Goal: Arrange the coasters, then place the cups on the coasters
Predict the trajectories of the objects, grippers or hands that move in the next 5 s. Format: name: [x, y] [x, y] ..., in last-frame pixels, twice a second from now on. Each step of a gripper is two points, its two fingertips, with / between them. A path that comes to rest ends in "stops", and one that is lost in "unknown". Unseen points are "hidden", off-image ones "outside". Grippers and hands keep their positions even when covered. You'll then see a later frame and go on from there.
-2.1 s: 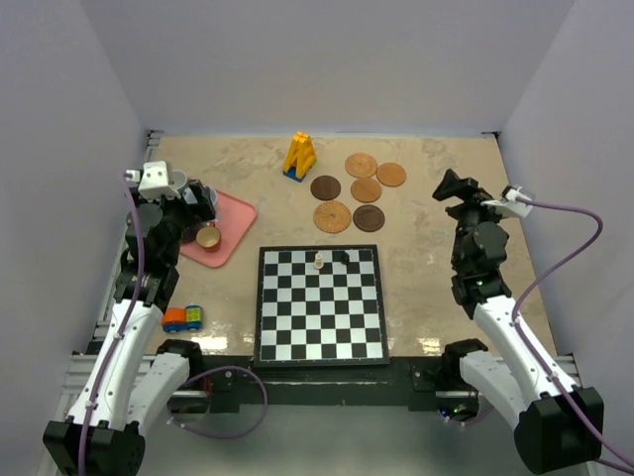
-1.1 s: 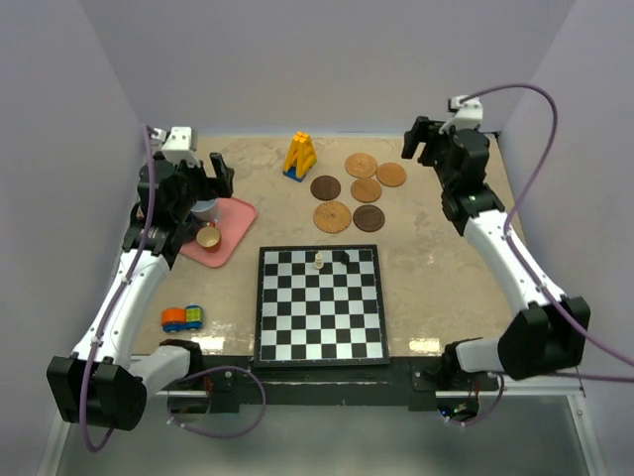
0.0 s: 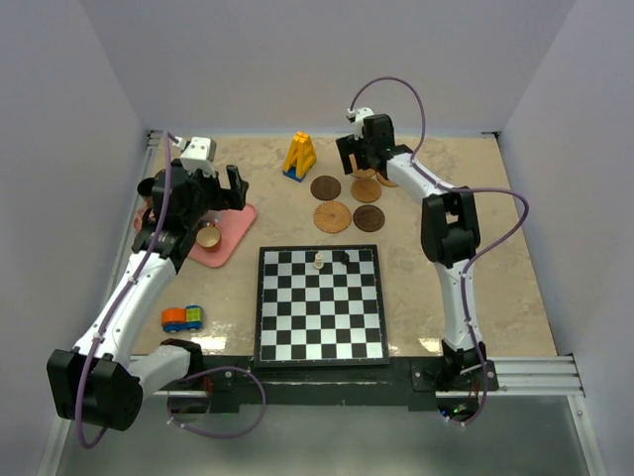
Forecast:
small woven coaster: [361, 166] [361, 166] [363, 165] [381, 161] [395, 161] [409, 165] stops
light wooden coaster: [391, 175] [391, 175] [394, 175] [405, 178] [413, 182] [421, 190] stops
robot's right gripper: [346, 165]/[372, 155] [344, 168]/[368, 157] [351, 170]/[372, 161] [369, 162]/[391, 157] [381, 162]/[403, 160] [395, 166]/[419, 166] [392, 165]/[418, 165] [385, 152]/[413, 150] [342, 170]/[370, 161] [319, 215]/[345, 202] [316, 225]/[340, 213]

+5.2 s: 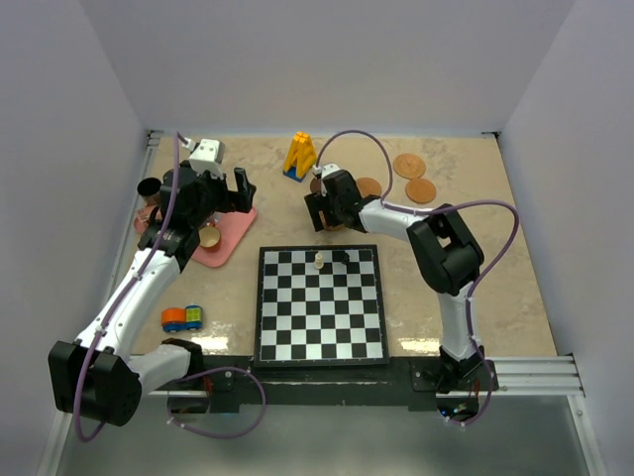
light wooden coaster: [421, 190] [421, 190] [421, 190] [421, 190] [424, 188] [433, 188] [443, 187] stops
light wooden coaster: [366, 189] hidden [374, 183] [373, 180] stops
large woven coaster: [333, 215] [355, 212] [377, 212] [391, 205] [393, 199] [403, 196] [413, 194] stops
dark wooden coaster: hidden [390, 224] [406, 232] [411, 235] stops
robot's right gripper: [317, 222]/[342, 212] [335, 214]/[360, 207] [362, 214]/[389, 211] [374, 206]/[401, 204] [375, 198]/[403, 196] [391, 194]/[418, 194] [397, 193]/[425, 194] [397, 193]/[425, 194] [395, 193]/[423, 194] [392, 175]/[422, 175] [400, 200]/[429, 203]

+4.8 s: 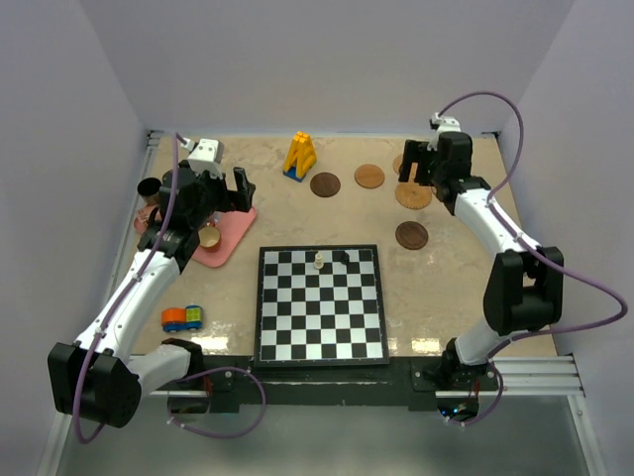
dark wooden coaster: [411, 235] [411, 235] [411, 235] [413, 235] [417, 231] [418, 228] stops
robot's right gripper: [401, 170]/[431, 172] [393, 225]/[425, 226] [393, 233]/[425, 234] [397, 233]/[426, 235] [402, 227]/[428, 230] [405, 220]/[429, 224] [407, 217]/[431, 221] [409, 215]/[432, 218] [407, 214]/[432, 218] [393, 212]/[422, 214] [336, 171]/[365, 165]

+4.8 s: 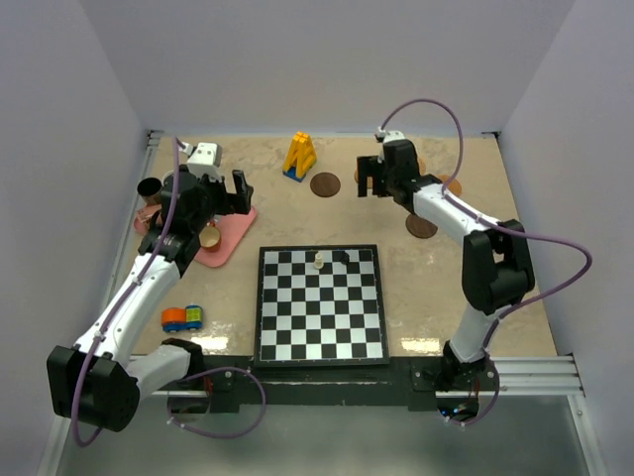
dark wooden coaster: [325, 184] [325, 184] [325, 184] [327, 186] [340, 198] [352, 209] [352, 209] [352, 209] [352, 209] [352, 210] [361, 222]
robot's right gripper: [361, 187]/[391, 184] [328, 179]/[352, 174] [331, 180]/[346, 176] [335, 184]/[346, 181] [355, 208]/[366, 205] [342, 198]/[372, 191] [340, 207]/[367, 198] [337, 207]/[365, 198] [336, 209]/[364, 199] [336, 210]/[364, 201] [347, 221]/[375, 215]

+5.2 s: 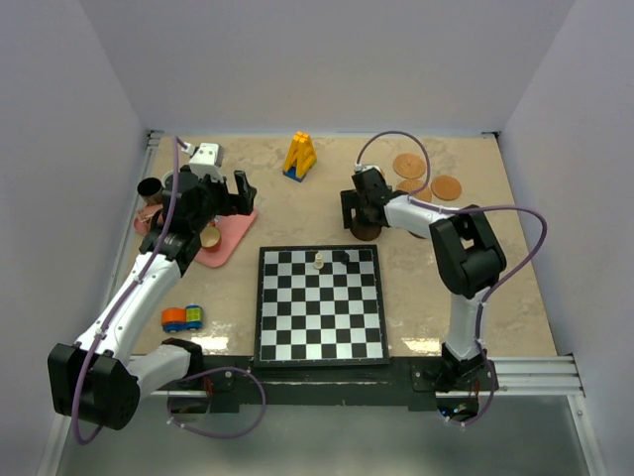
dark wooden coaster: [366, 227] [387, 237] [390, 241] [390, 241] [390, 241] [391, 242] [395, 245] [396, 245] [397, 243] [407, 253] [415, 256]
robot's right gripper: [352, 224]/[381, 220] [372, 231]/[403, 230] [373, 232]/[405, 231] [371, 232]/[383, 231] [370, 237]/[377, 237] [375, 240]/[381, 240] [382, 246]/[389, 247] [377, 235]/[393, 237] [378, 228]/[401, 230] [394, 244]/[413, 245] [400, 246]/[419, 248]

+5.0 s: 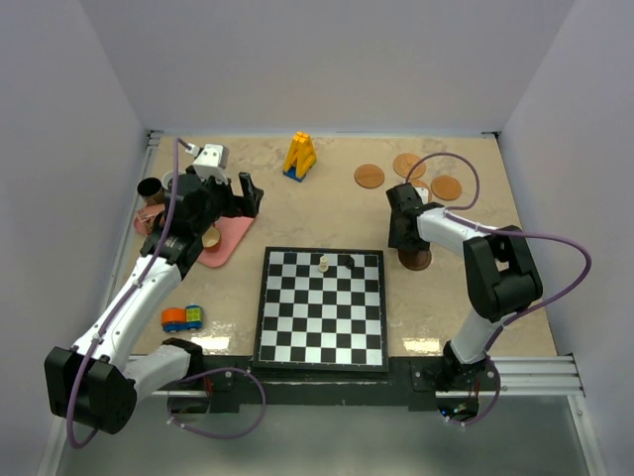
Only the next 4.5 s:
robot's right gripper: [400, 246]/[419, 248] [403, 247]/[424, 249] [391, 244]/[412, 247] [394, 255]/[399, 256] [398, 262]/[403, 263] [402, 262]/[407, 262] [405, 261]/[410, 262] [405, 261]/[411, 262] [397, 252]/[412, 255] [401, 180]/[426, 186]

